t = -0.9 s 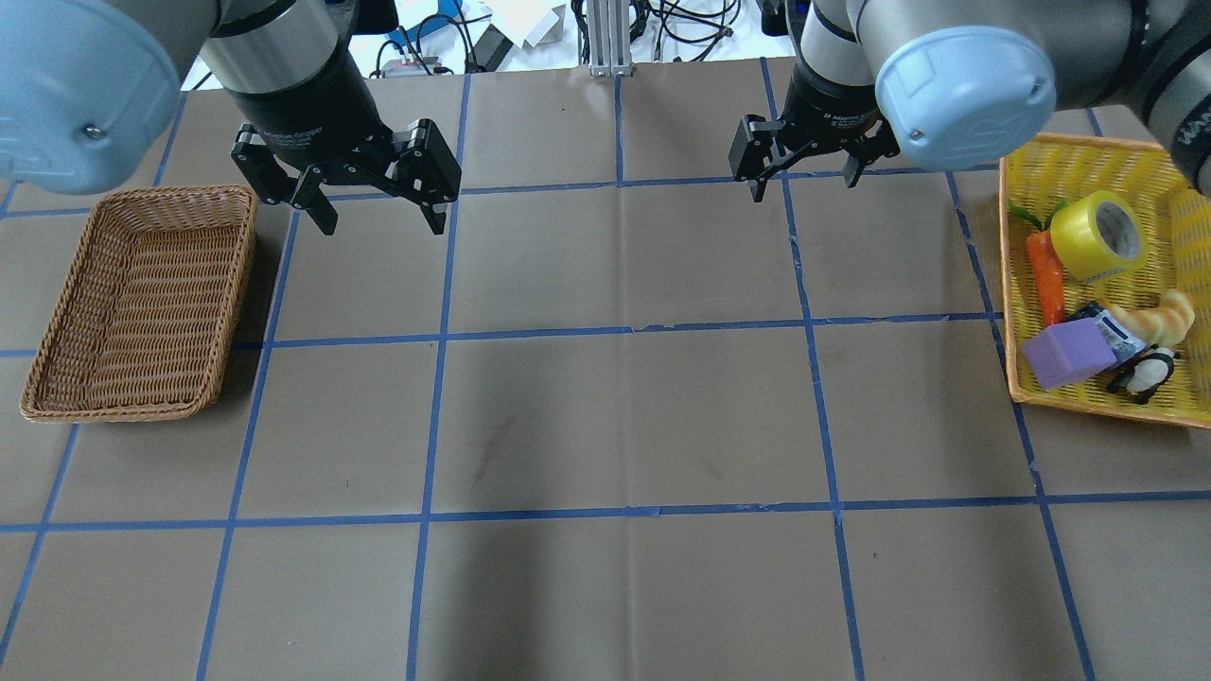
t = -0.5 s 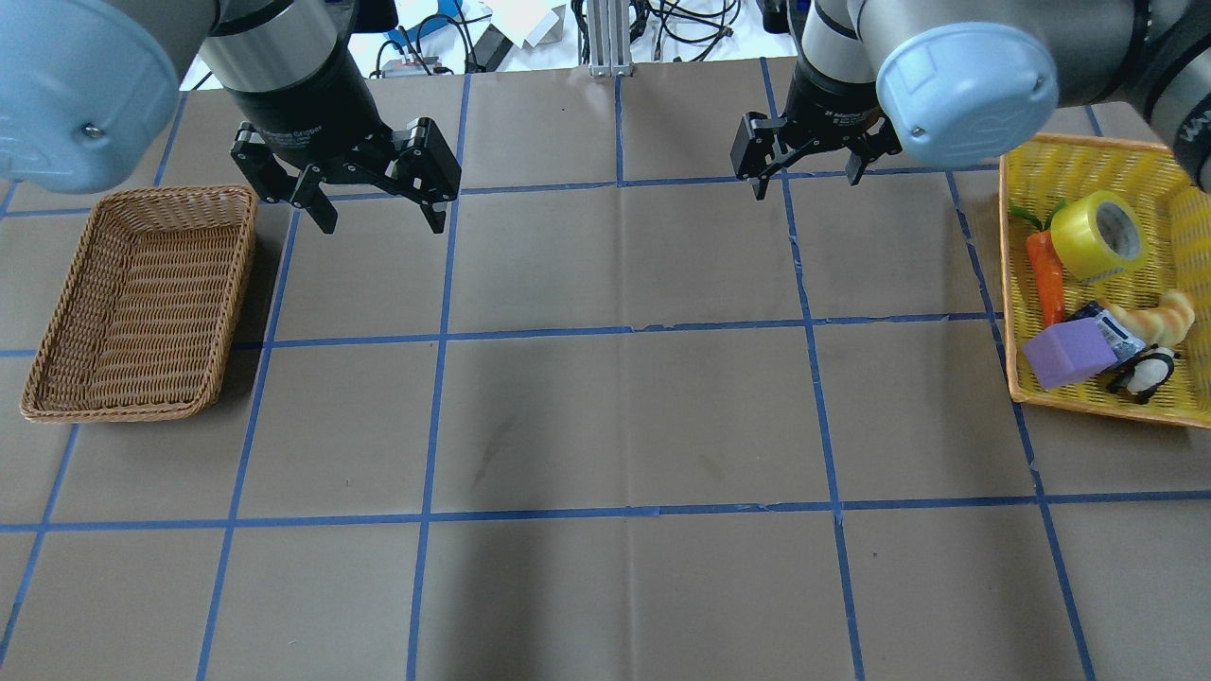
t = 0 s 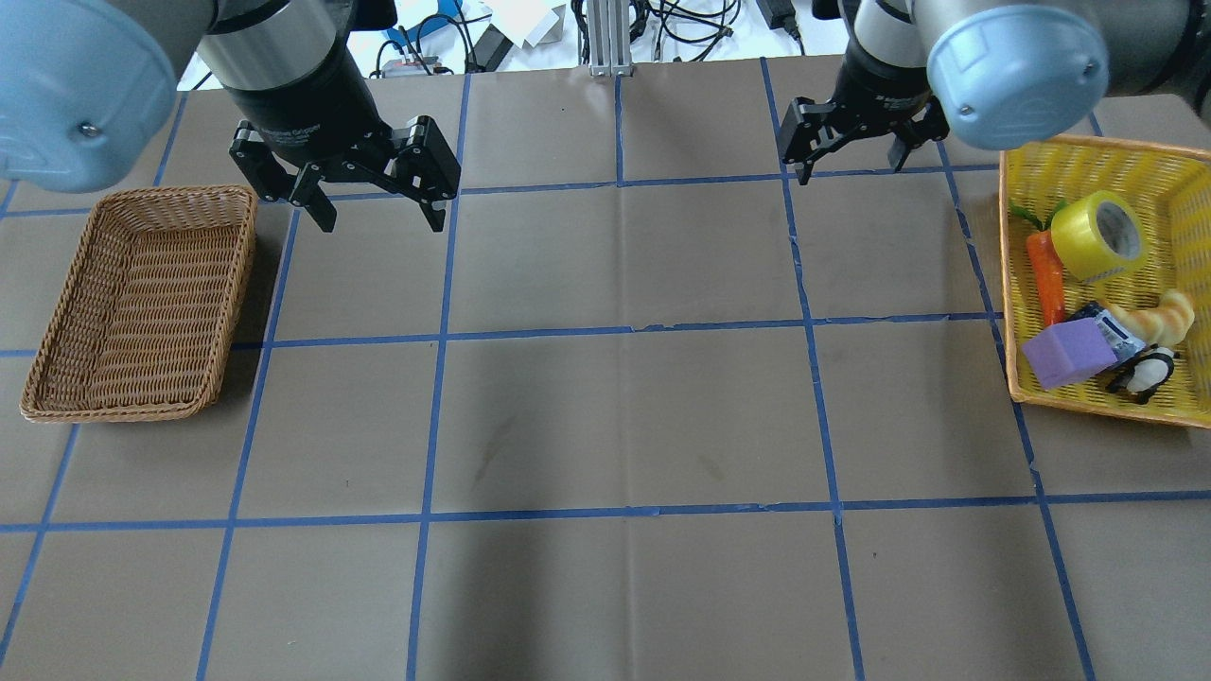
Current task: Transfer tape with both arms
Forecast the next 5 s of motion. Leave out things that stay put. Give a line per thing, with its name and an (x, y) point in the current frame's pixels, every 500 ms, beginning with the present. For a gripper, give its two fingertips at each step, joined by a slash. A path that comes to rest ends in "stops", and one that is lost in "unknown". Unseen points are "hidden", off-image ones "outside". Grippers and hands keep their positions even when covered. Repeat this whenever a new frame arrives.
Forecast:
yellow tape roll: (1097, 236) (1097, 236) (1097, 236) (1097, 236) (1094, 239) (1094, 225) (1058, 197) (818, 252) (677, 331) (612, 379) (604, 386)
robot's left gripper: (337, 224)/(437, 223) (336, 223)/(436, 222) (334, 222)/(434, 222) (334, 222)/(434, 222) (335, 223)/(435, 222) (334, 224)/(434, 224) (306, 216)/(405, 215) (299, 231)/(392, 231) (310, 250)/(392, 256) (329, 288)/(402, 289) (410, 336)/(479, 322)
robot's right gripper: (806, 178)/(892, 166) (991, 165)/(1070, 153) (1082, 185)/(1146, 179) (1069, 203)/(1124, 201) (1053, 227)/(1094, 227) (1079, 225)/(1092, 225) (1024, 189)/(1039, 190) (768, 230)/(787, 231) (609, 332)/(627, 335) (563, 319)/(613, 329) (679, 209)/(761, 221)

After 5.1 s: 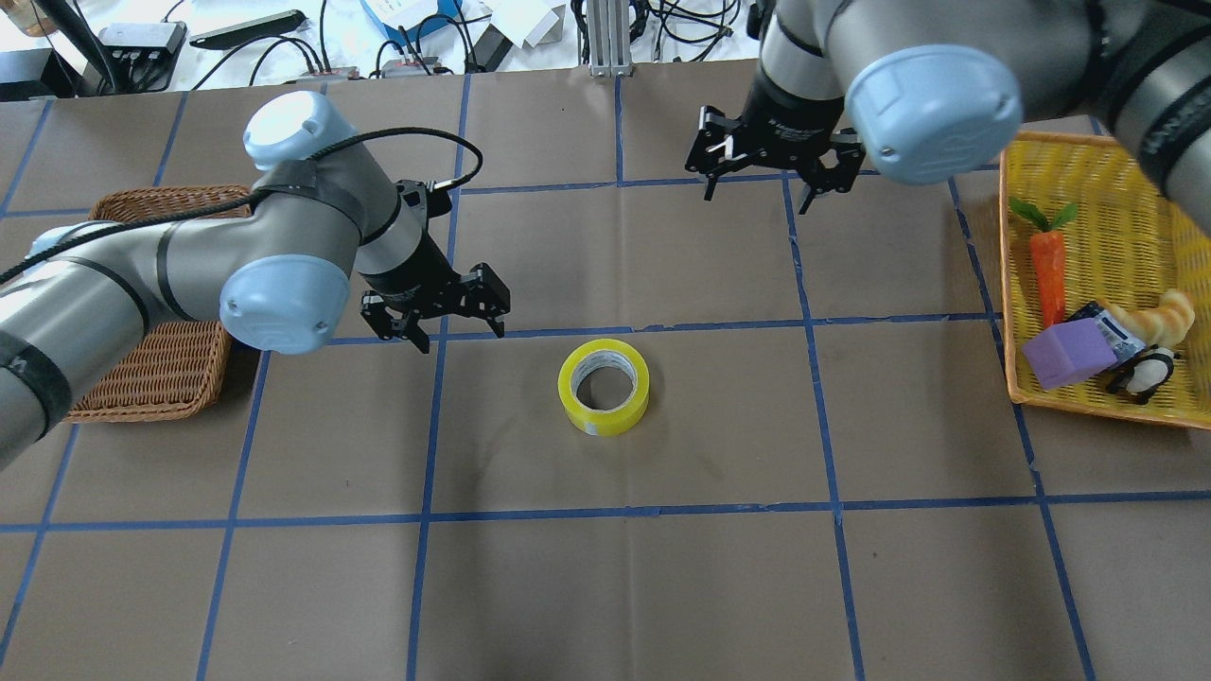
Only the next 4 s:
yellow tape roll: (604, 386) (604, 386) (605, 386) (522, 323) (361, 264) (210, 266) (161, 299) stops
robot's left gripper: (430, 345)/(498, 330) (519, 384)/(584, 377) (557, 400)/(589, 399) (503, 333)/(518, 333) (319, 256)/(334, 258) (164, 247)/(176, 252) (119, 266)/(137, 276) (114, 245)/(169, 265) (198, 230)/(275, 240)
robot's right gripper: (708, 196)/(792, 209) (759, 181)/(847, 195) (781, 181)/(872, 188) (795, 178)/(887, 179) stops

